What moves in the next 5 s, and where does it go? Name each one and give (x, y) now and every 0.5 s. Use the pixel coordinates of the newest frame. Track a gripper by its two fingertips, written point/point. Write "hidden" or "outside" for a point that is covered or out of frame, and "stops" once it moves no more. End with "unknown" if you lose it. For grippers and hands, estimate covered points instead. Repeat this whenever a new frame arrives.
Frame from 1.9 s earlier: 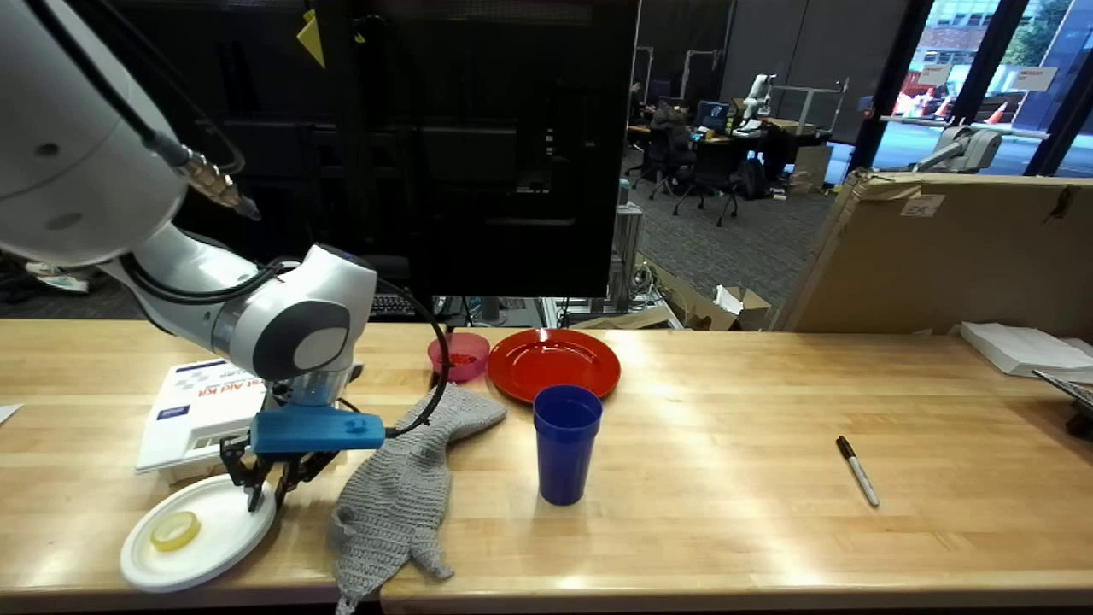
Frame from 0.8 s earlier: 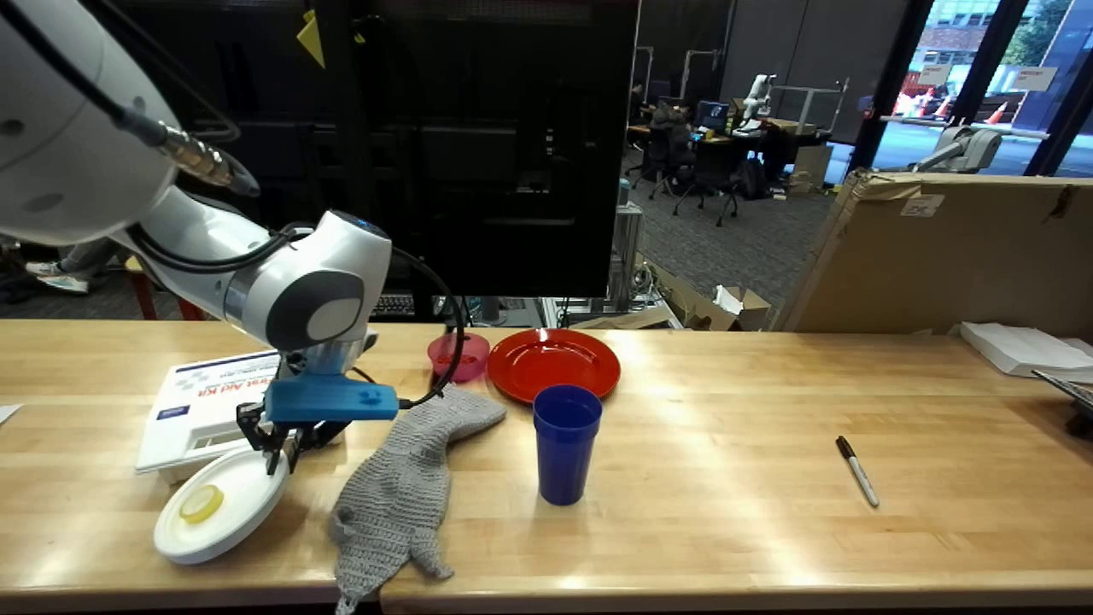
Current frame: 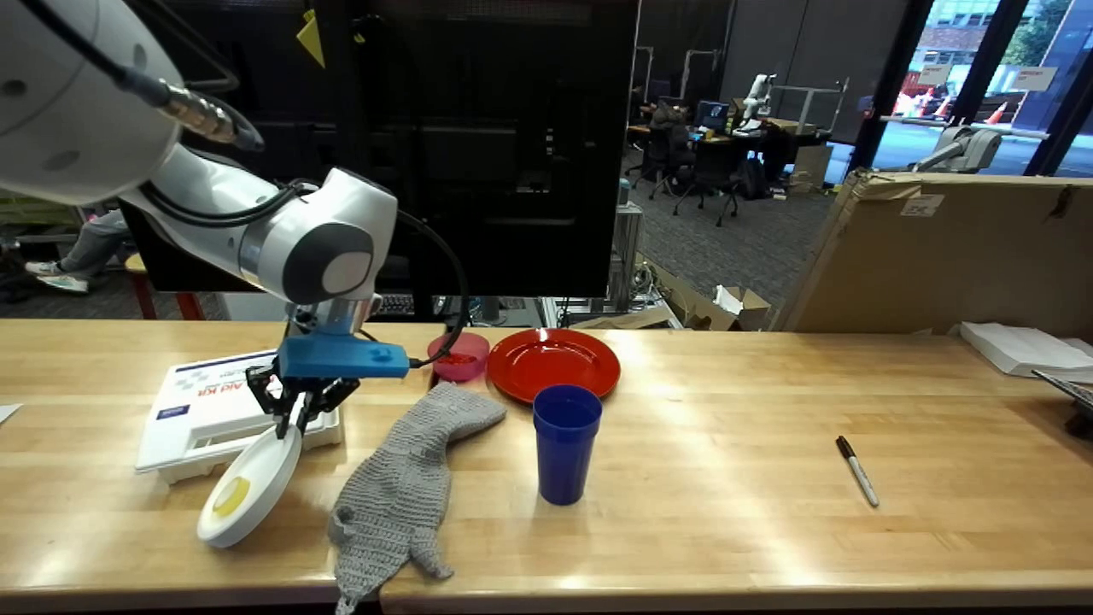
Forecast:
white plate: (249, 485) (275, 479) (298, 471) (315, 459) (342, 444) (353, 456) stops
yellowish tape roll: (231, 495) (258, 490) (281, 481) (298, 471) (328, 462) (350, 468) stops
gripper: (297, 436)/(282, 437) (317, 430)/(303, 432) (337, 421)/(323, 423) (347, 411)/(333, 413) (363, 385)/(350, 387) (378, 358)/(366, 360) (346, 376)/(330, 380) (315, 403)/(272, 419) (317, 412)/(273, 442) (300, 416)/(258, 452) (277, 393)/(219, 432)

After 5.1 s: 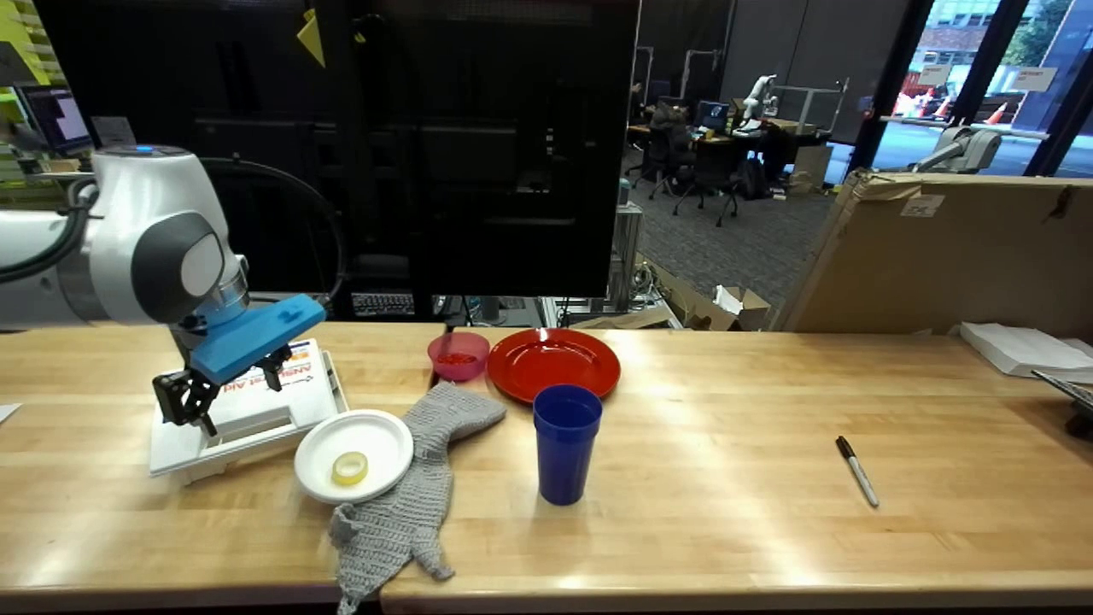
gripper: (274, 392)/(215, 432) (290, 398)/(231, 442) (331, 401)/(280, 443) (332, 431)/(284, 472) (310, 429)/(259, 467) (311, 436)/(257, 471) (312, 457)/(256, 495) (320, 444)/(268, 487) (333, 425)/(288, 472) (335, 429)/(291, 476) (351, 432)/(313, 473)

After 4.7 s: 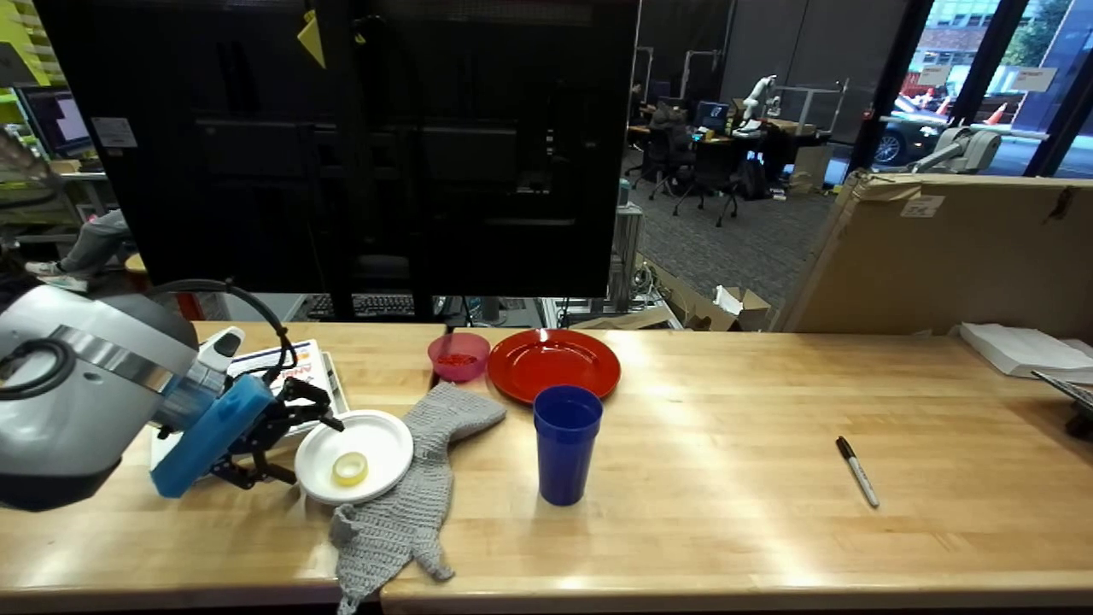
white plate: (353, 456) (368, 452) (383, 448) (391, 419) (399, 391) (409, 363) (452, 352) (473, 348) (490, 346) (508, 344) (519, 343)
yellowish tape roll: (350, 468) (365, 461) (381, 454) (390, 425) (398, 395) (409, 367) (450, 358) (472, 355) (490, 353) (508, 350) (518, 350)
gripper: (342, 428)/(299, 474) (354, 441)/(328, 469) (354, 448)/(345, 457) (345, 432)/(339, 440) (341, 400)/(335, 409) (380, 370)/(375, 378) (423, 356)/(418, 363) (457, 359)/(452, 365) (477, 354)/(472, 360) (484, 347)/(480, 353) (506, 337)/(501, 343)

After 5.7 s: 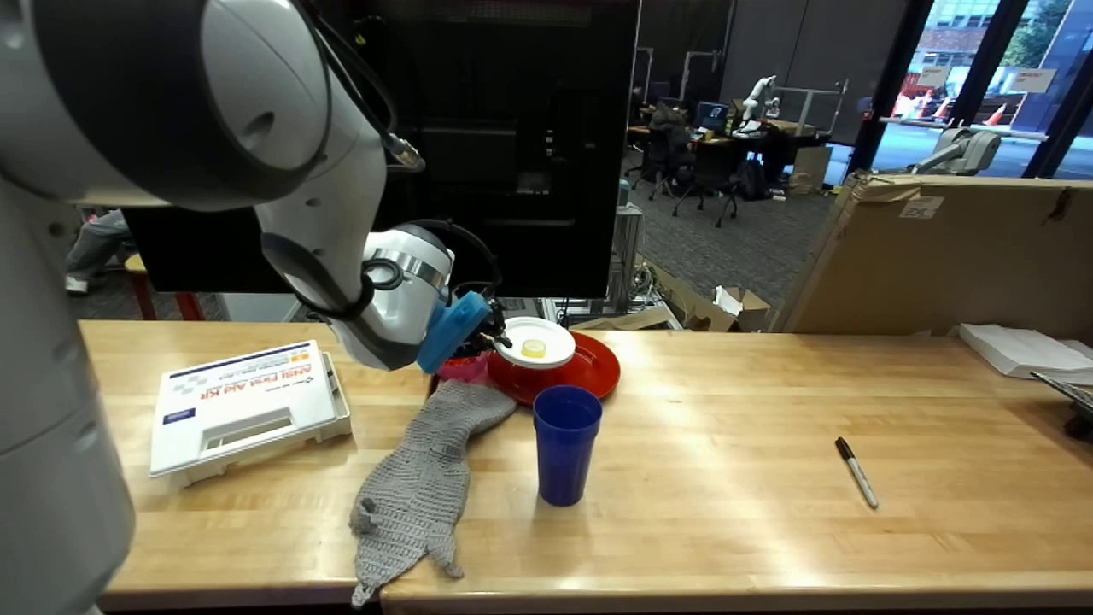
white plate: (535, 343) (534, 344) (533, 346) (534, 349) (544, 348) (551, 356) (547, 365) (541, 370) stops
yellowish tape roll: (533, 349) (533, 349) (533, 353) (534, 356) (543, 354) (550, 361) (547, 370) (541, 376) stops
gripper: (509, 342)/(504, 348) (509, 342)/(504, 347) (509, 347)/(504, 353) (509, 350)/(504, 356) (519, 344)/(513, 349) (528, 354)/(523, 359) (528, 356)/(512, 371) (532, 344)/(500, 374) (530, 341)/(498, 373) (531, 324)/(497, 355) (504, 332)/(462, 351)

